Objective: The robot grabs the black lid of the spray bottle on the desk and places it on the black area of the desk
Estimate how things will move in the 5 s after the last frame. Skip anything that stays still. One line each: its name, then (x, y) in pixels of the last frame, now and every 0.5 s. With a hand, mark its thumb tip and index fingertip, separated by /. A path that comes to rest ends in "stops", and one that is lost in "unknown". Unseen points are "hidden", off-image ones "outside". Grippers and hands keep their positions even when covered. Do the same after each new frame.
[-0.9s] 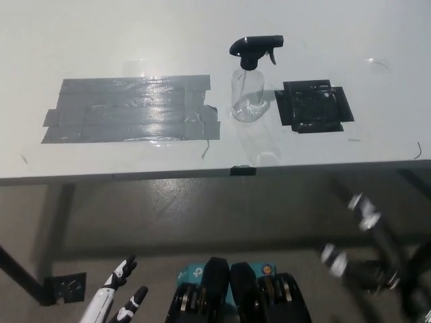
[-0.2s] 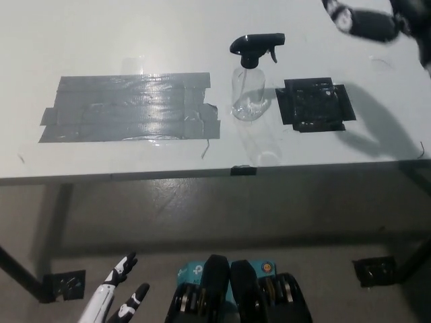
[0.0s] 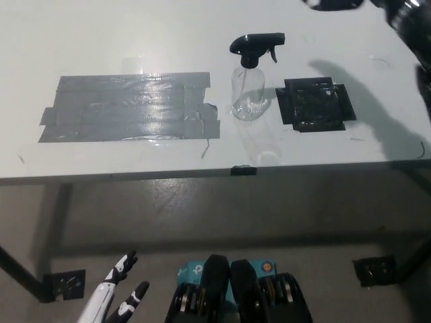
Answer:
left robot hand: (146, 283)/(133, 252) (147, 273)/(135, 241) (152, 264)/(137, 227) (153, 262)/(139, 226) (155, 260)/(141, 224) (157, 259)/(142, 222) (157, 255)/(142, 218) (157, 253)/(143, 216) (161, 253)/(146, 215) (164, 252)/(148, 212) (165, 251)/(150, 210)
right robot hand: (294, 0)/(310, 0) (246, 25)/(246, 0) (253, 15)/(240, 0) (262, 43)/(243, 7) (271, 69)/(250, 21) (278, 80)/(259, 35) (281, 75)/(262, 27) (280, 72)/(264, 17) (275, 74)/(259, 18) (267, 74)/(251, 19) (269, 64)/(258, 26)

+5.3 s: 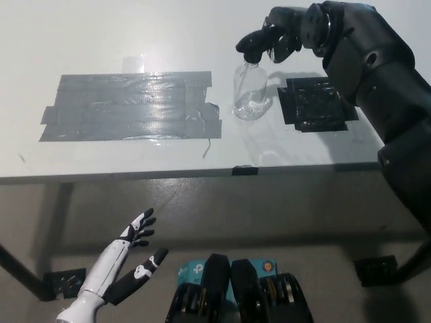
black spray bottle lid with tube: (259, 44) (257, 34) (259, 17) (272, 41) (294, 64) (303, 61) stops
left robot hand: (166, 250)/(152, 209) (169, 247)/(158, 207) (171, 246)/(160, 206) (171, 251)/(160, 212) (171, 255)/(160, 216) (174, 243)/(161, 201) (173, 233)/(164, 195) (165, 220)/(156, 185) (155, 209)/(146, 175) (151, 235)/(140, 201) (152, 250)/(138, 215)
right robot hand: (272, 56)/(263, 32) (266, 44)/(260, 18) (271, 24)/(265, 0) outside outside (318, 0)/(328, 0) (301, 63)/(328, 4) (295, 139)/(324, 65) (291, 212)/(318, 137) (282, 239)/(302, 166) (282, 253)/(298, 185)

